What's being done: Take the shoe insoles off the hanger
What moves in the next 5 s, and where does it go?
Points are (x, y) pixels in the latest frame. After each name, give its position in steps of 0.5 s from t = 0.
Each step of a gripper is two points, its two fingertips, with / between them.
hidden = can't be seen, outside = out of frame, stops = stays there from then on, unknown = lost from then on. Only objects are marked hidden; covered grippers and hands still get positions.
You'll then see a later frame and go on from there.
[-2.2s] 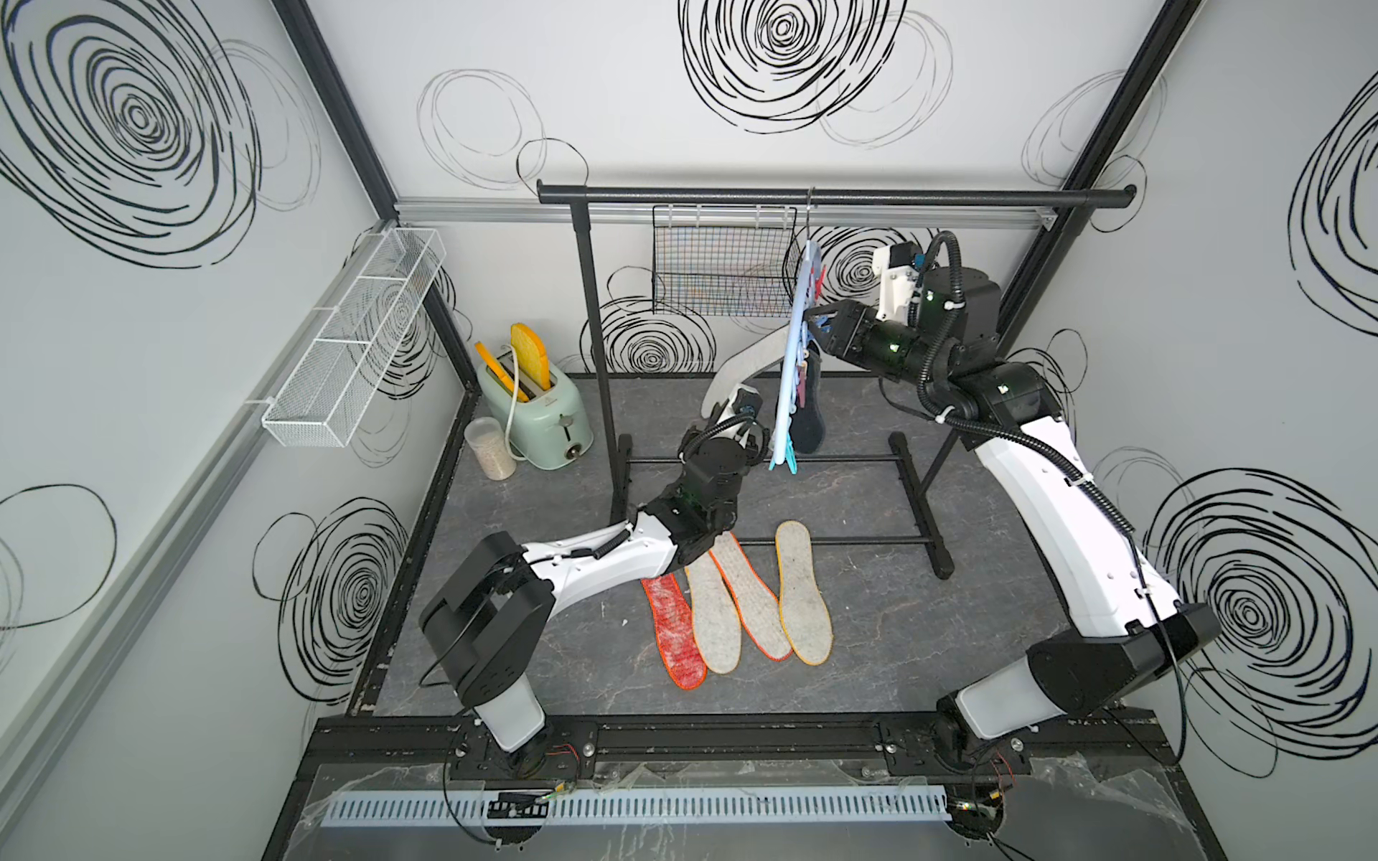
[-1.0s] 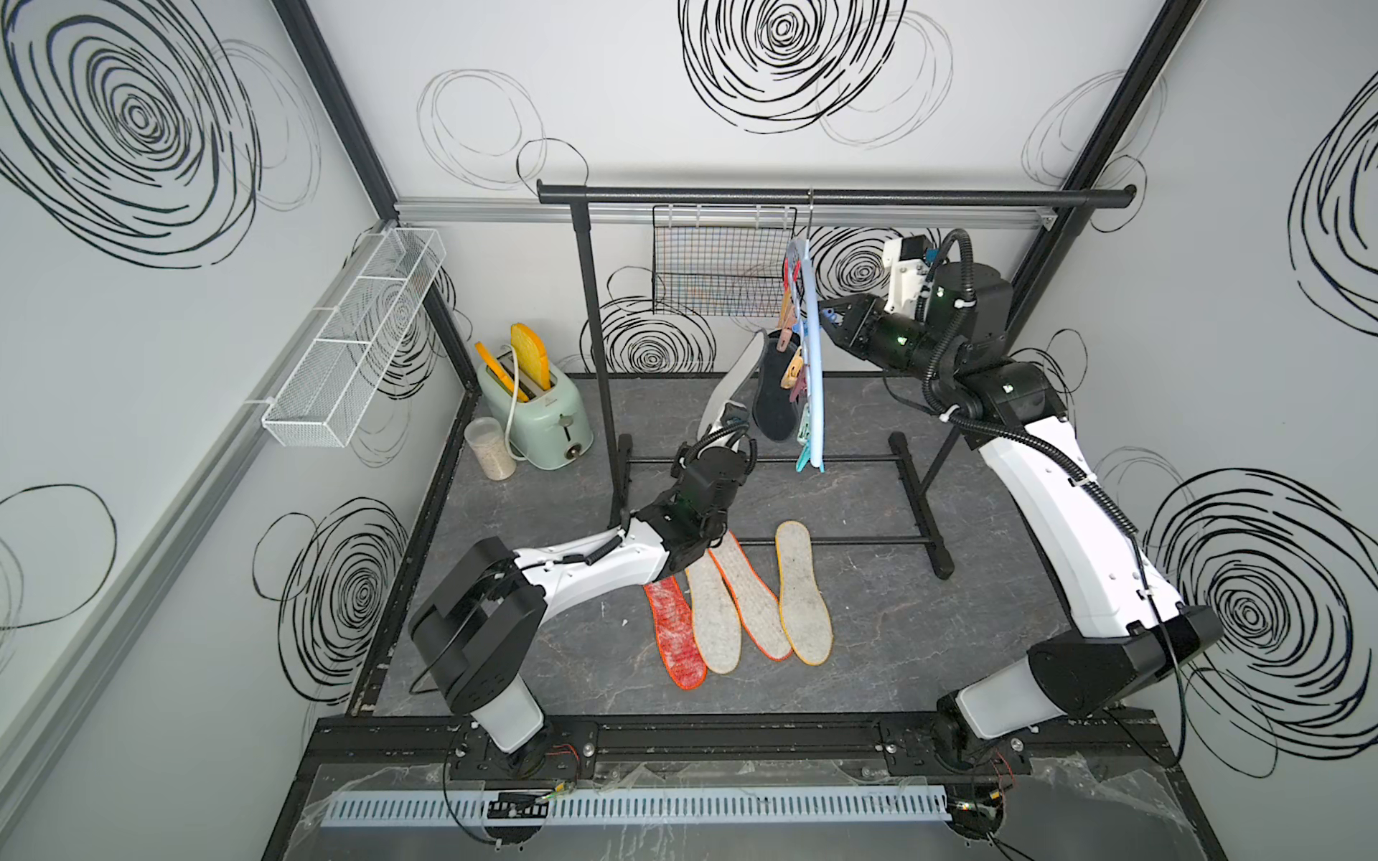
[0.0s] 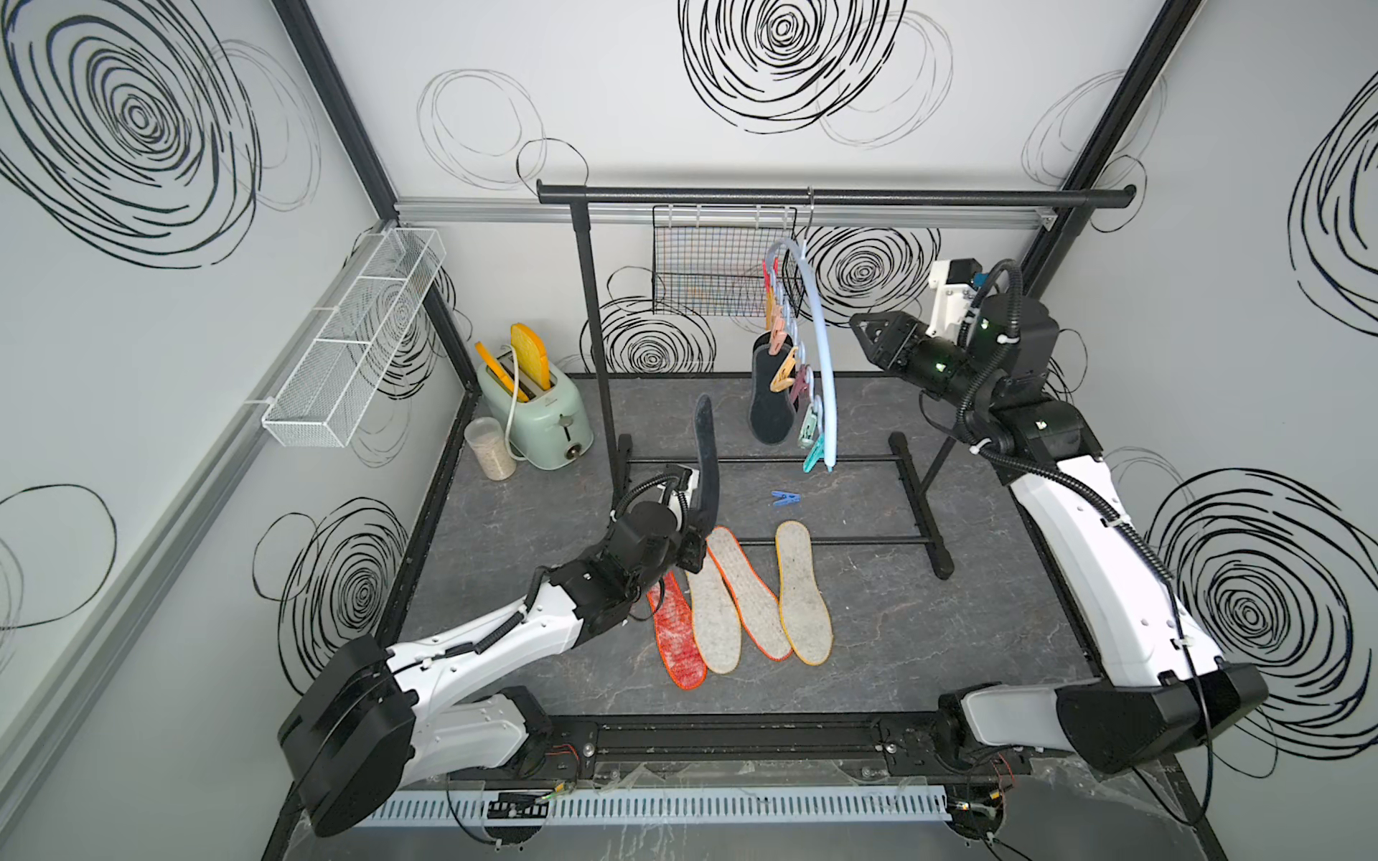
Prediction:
dark grey insole: (706, 463) (773, 529) (859, 570) (855, 583) stops
robot's left gripper: (700, 511)/(703, 512) (780, 579)/(782, 580) (854, 614)/(857, 615) (821, 616)/(851, 625) (743, 519)/(774, 530) (738, 404)/(768, 423) (735, 384)/(757, 403) (752, 406)/(769, 427) (763, 394)/(778, 416) (756, 387)/(773, 408) (768, 398)/(779, 414)
robot's right gripper: (852, 318)/(867, 327) (890, 393)/(906, 402) (903, 392)/(921, 401) (904, 391)/(921, 400) (898, 387)/(915, 396) (874, 391)/(891, 399) (860, 389)/(876, 396) stops

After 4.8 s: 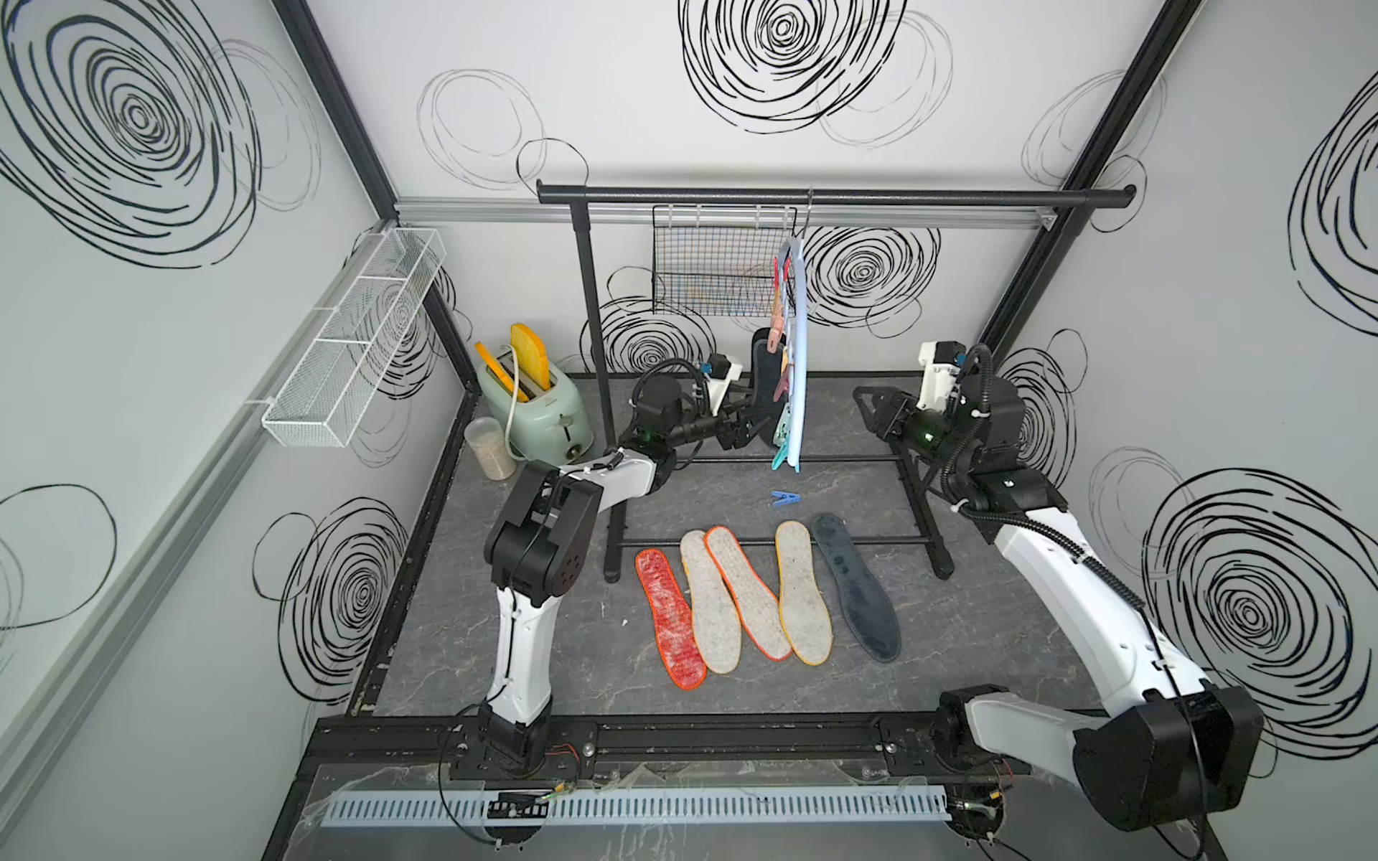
light blue clip hanger: (795, 340) (798, 340) (794, 340) (795, 340) (797, 340) (819, 340) (821, 342) (825, 342) (834, 337) stops
dark grey insole: (769, 392) (775, 393) (770, 390) (775, 394) (774, 399) (767, 404) (753, 406) (746, 412) stops
black insole: (764, 379) (772, 381) (768, 379) (770, 384) (761, 377) (760, 386) (768, 396) (746, 397) (728, 399) stops
yellow and beige insole: (777, 325) (783, 325) (780, 325) (784, 325) (775, 322) (760, 333) (753, 346) (736, 353) (720, 361) (710, 368) (710, 372)
robot's left gripper: (763, 394)/(778, 414) (770, 394)/(785, 417) (766, 387)/(777, 402) (782, 405)/(783, 407) (780, 403)/(782, 404) (766, 408)/(768, 410) (756, 414)/(758, 416) (742, 416)/(743, 418) stops
robot's right gripper: (853, 391)/(871, 397) (852, 392)/(869, 398) (852, 392)/(870, 398) (852, 392)/(870, 398) (835, 369)/(853, 373) (808, 371)/(826, 364) (798, 376)/(812, 352) (793, 378)/(799, 347) (778, 368)/(778, 334) (760, 374)/(756, 340) (753, 373)/(748, 349)

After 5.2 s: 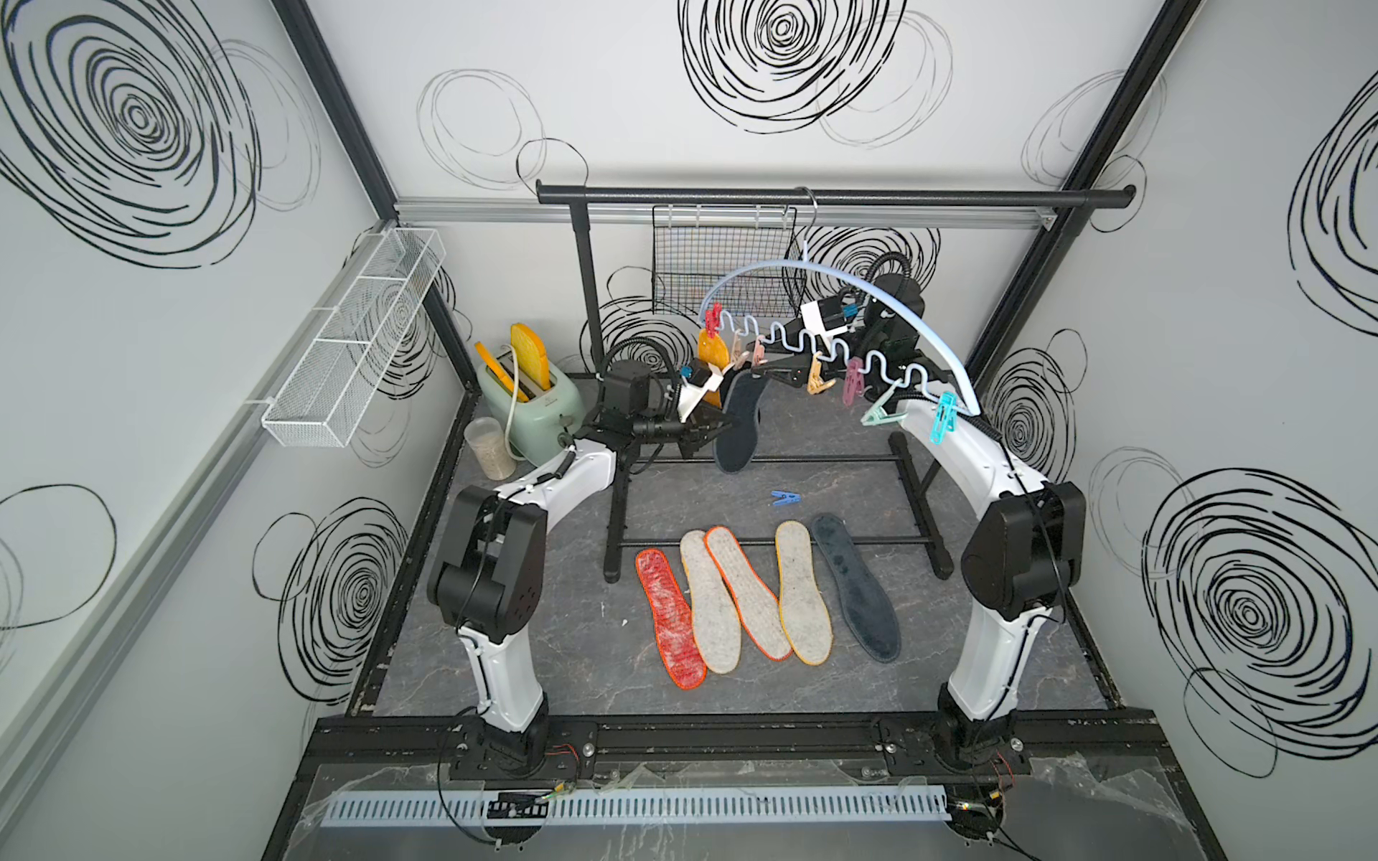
light blue clip hanger: (838, 336) (832, 337) (825, 338) (814, 341) (803, 344) (792, 344) (779, 343) stops
dark grey insole: (741, 420) (726, 440) (708, 466) (675, 514) (642, 563) (624, 580) stops
black insole: (730, 403) (725, 399) (724, 395) (738, 392) (753, 388) (767, 373) (788, 380) (793, 378) (795, 379) (797, 381) (807, 383)
yellow and beige insole: (710, 375) (703, 367) (703, 359) (729, 344) (755, 330) (771, 321) hidden (805, 326) stops
robot's left gripper: (738, 420)/(739, 422) (734, 427)/(735, 428) (708, 463)/(709, 464) (677, 481)/(680, 482) (640, 535)/(643, 535) (613, 571)/(620, 571) (588, 576)/(625, 573) (605, 495)/(636, 492) (718, 435)/(745, 447) (756, 371)/(779, 391) (777, 368)/(795, 392)
robot's right gripper: (751, 369)/(747, 349) (749, 363)/(747, 351) (751, 380)/(743, 336) (767, 410)/(772, 370) (787, 416)/(807, 385) (792, 411)/(816, 385) (798, 403)/(825, 379) (798, 403)/(824, 379) (826, 374)/(859, 350) (860, 373)/(897, 357) (861, 373)/(899, 357)

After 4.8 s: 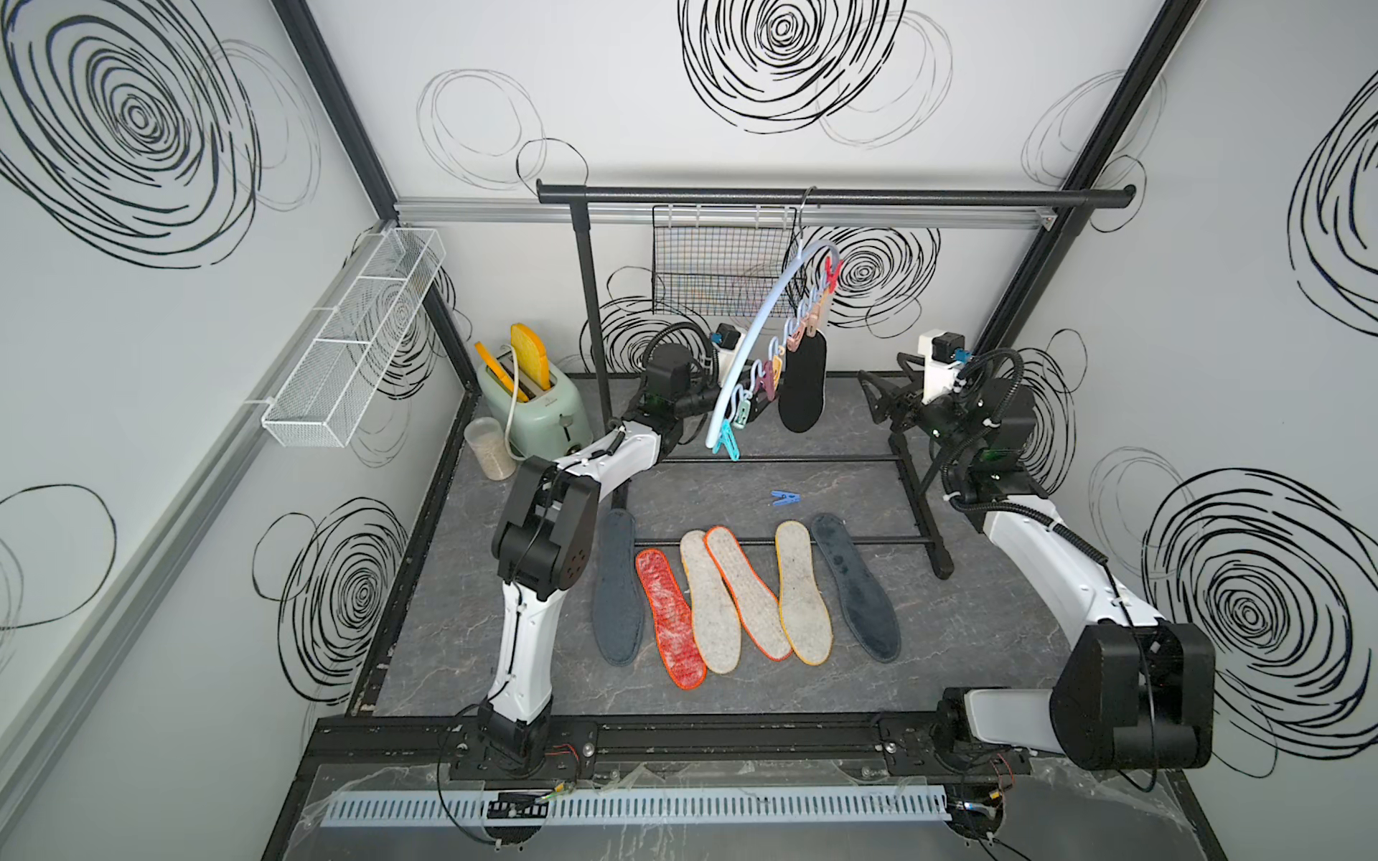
black insole: (803, 381) (814, 385) (816, 390) (804, 396) (799, 402) (799, 406) (801, 409) (784, 426) (755, 451) (701, 511) (606, 546)
yellow and beige insole: (816, 325) (812, 325) (825, 329) (812, 334) (809, 341) (814, 349) (818, 354) (830, 331) stops
robot's left gripper: (764, 366)/(785, 389) (803, 385)/(812, 401) (807, 387)/(807, 388) (794, 388)/(794, 389) (791, 396)/(791, 397) (790, 401)/(790, 403) (789, 402)/(790, 403) (776, 420)/(776, 421) (746, 449)/(747, 450) (692, 517)/(693, 517) (595, 548)/(597, 548)
robot's right gripper: (860, 373)/(897, 357) (862, 374)/(899, 359) (860, 377)/(896, 361) (842, 364)/(868, 334) (818, 344)/(832, 310) (795, 344)/(801, 322) (795, 338)/(797, 328) (793, 345)/(799, 319) (794, 375)/(806, 345) (806, 411)/(826, 393) (808, 411)/(829, 392)

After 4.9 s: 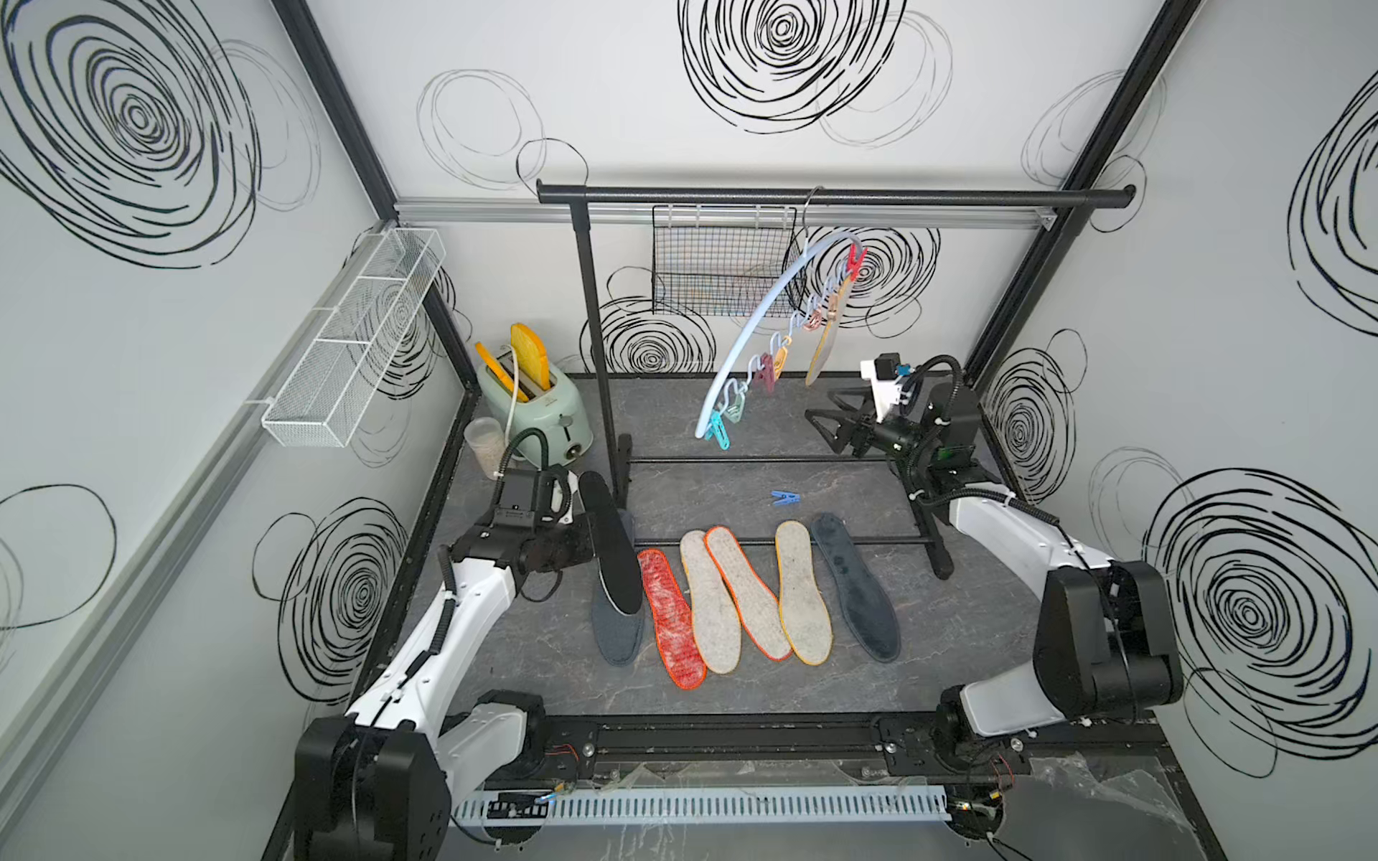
black insole: (609, 542) (583, 566) (573, 583) stops
robot's left gripper: (599, 540)/(600, 540) (562, 564)/(574, 560) (530, 522)/(560, 509) (702, 504)/(729, 515) (777, 423)/(803, 438) (795, 378)/(819, 393) (817, 346)/(839, 360) (823, 353)/(824, 355) (815, 358)/(817, 359) (814, 363)/(815, 364) (806, 352)/(807, 354)
robot's right gripper: (807, 412)/(828, 393) (809, 409)/(831, 390) (814, 409)/(837, 392) (854, 388)/(885, 375) (871, 390)/(903, 382) (879, 387)/(912, 380) (877, 389)/(909, 382) (877, 388)/(909, 381) (869, 358)/(896, 343) (869, 292)/(893, 283) (839, 272)/(864, 276)

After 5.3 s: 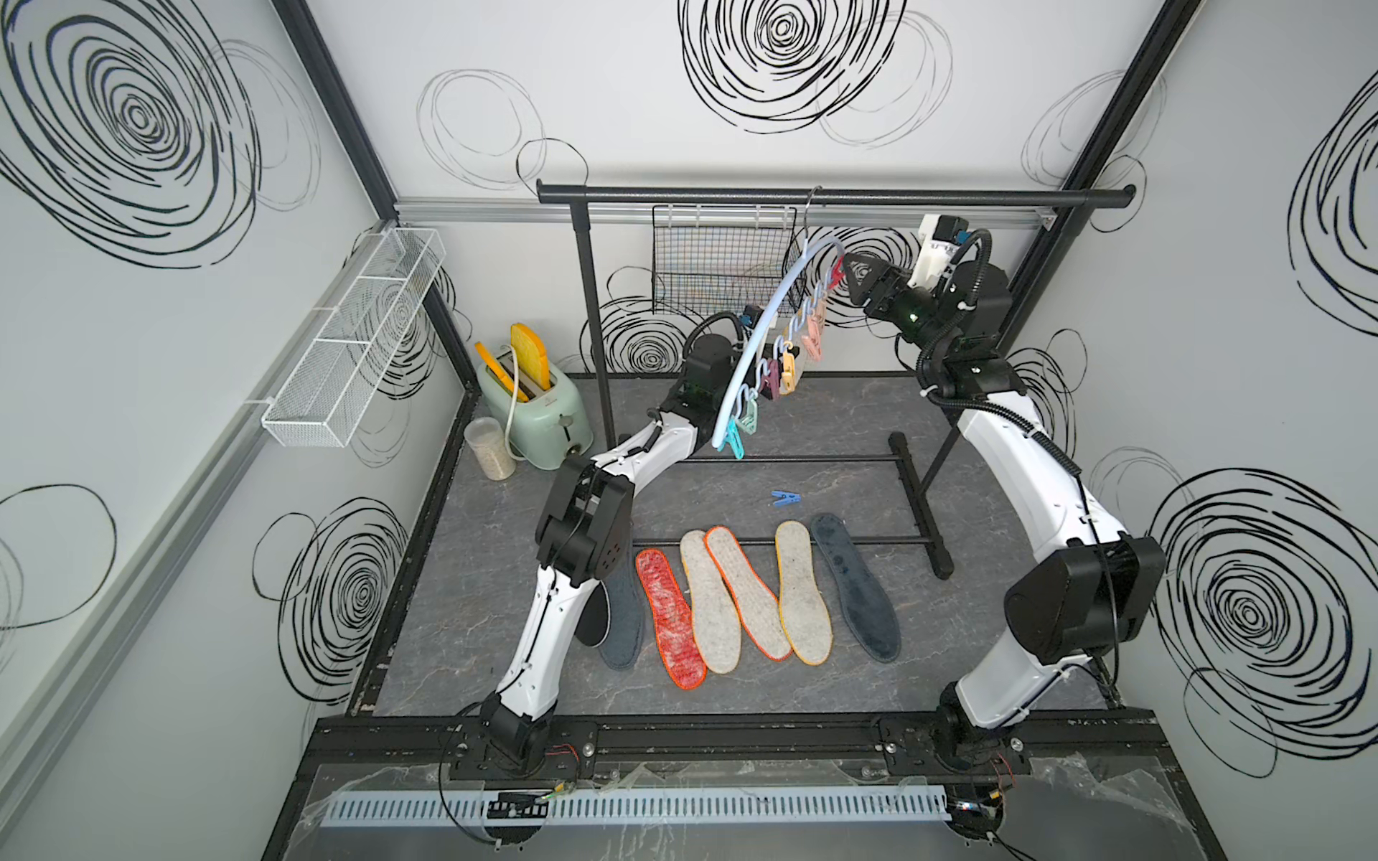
light blue clip hanger: (777, 336) (769, 334) (783, 337) (790, 339) (795, 339) (798, 340) (797, 340) (795, 340) (798, 340) stops
robot's left gripper: (797, 349)/(799, 350) (792, 348)/(794, 349) (787, 344)/(789, 345) (782, 338)/(784, 339) (778, 340)/(780, 342) (774, 348)/(776, 350) (778, 350)/(780, 352) (793, 369)/(794, 372) (790, 362)/(791, 364) (778, 352)/(780, 355) (769, 348)/(770, 350)
robot's right gripper: (846, 256)/(870, 265) (831, 256)/(853, 266) (825, 249)/(843, 258) (824, 246)/(841, 256) (815, 256)/(835, 266) (837, 253)/(856, 263) (828, 249)/(846, 257) (850, 281)/(870, 288) (839, 261)/(858, 267) (816, 256)/(837, 262) (811, 248)/(831, 255)

